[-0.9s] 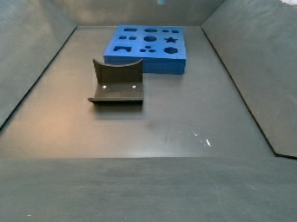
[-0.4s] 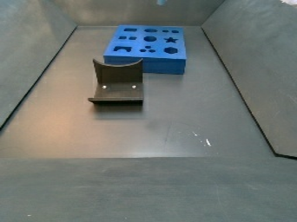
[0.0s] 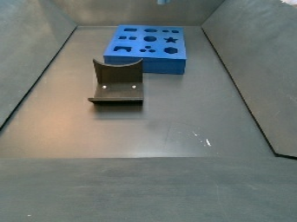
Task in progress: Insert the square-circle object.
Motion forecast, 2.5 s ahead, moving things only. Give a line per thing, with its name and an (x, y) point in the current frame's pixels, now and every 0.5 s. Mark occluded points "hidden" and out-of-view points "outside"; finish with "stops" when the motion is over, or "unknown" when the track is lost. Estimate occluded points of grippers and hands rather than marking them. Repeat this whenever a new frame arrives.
light blue square-circle peg: (163, 2) (164, 3) (165, 7) (168, 9) (170, 12) (172, 13)

